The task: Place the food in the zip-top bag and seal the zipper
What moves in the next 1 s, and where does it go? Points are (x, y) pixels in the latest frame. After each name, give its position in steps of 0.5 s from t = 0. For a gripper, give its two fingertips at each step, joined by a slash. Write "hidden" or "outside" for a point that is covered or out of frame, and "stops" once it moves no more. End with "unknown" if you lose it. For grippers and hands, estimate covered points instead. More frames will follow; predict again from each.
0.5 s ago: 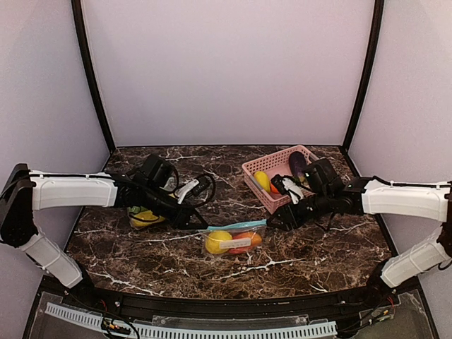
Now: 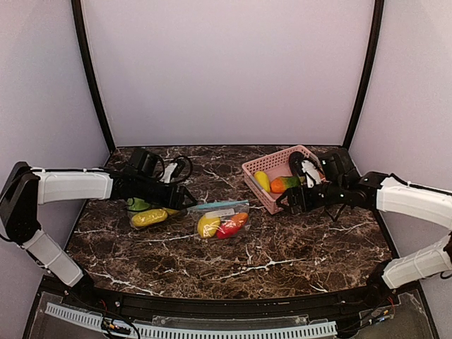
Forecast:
left gripper: (196, 202)/(194, 206) (142, 166)/(139, 168) (113, 161)/(109, 174)
right gripper: (276, 202)/(279, 206) (312, 187)/(314, 192) (334, 176)/(336, 191)

